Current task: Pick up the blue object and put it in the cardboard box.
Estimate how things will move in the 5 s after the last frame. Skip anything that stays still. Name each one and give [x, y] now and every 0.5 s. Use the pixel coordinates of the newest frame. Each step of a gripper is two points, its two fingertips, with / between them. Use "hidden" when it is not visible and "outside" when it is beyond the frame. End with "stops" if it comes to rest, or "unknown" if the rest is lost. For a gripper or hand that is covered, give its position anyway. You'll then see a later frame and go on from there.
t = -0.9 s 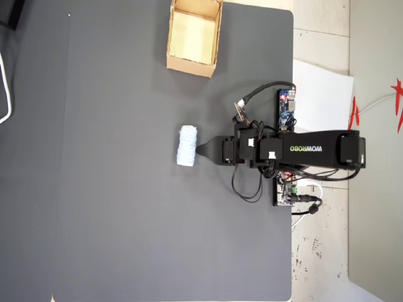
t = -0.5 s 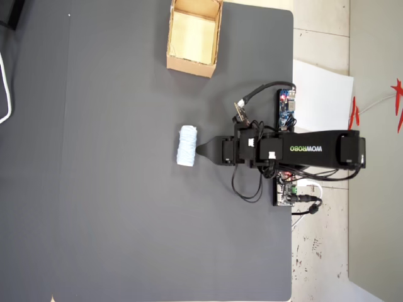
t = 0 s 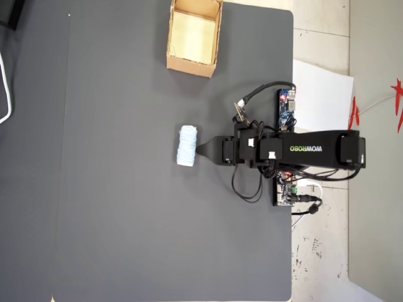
light blue spool of twine: [186, 146] [186, 146] [186, 146] [186, 146] [186, 146] [180, 141] [185, 108] [194, 63] [196, 37] [196, 37] [196, 44]
gripper: [201, 148]/[210, 149] [201, 148]/[210, 149] [196, 147]/[206, 149] [183, 143]/[197, 147] [179, 145]/[194, 149] [173, 142]/[181, 145] [180, 102]/[184, 109] [193, 53]/[195, 64] [192, 28]/[195, 41] [191, 16]/[195, 36] [166, 72]/[174, 84]

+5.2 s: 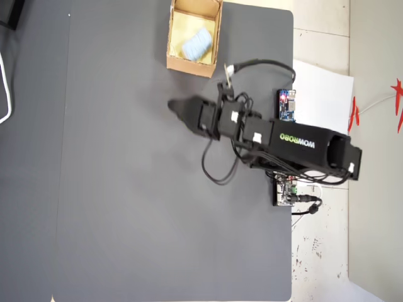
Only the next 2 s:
gripper: [170, 110]/[178, 116] [192, 143]/[200, 144] [200, 146]/[208, 147] stops

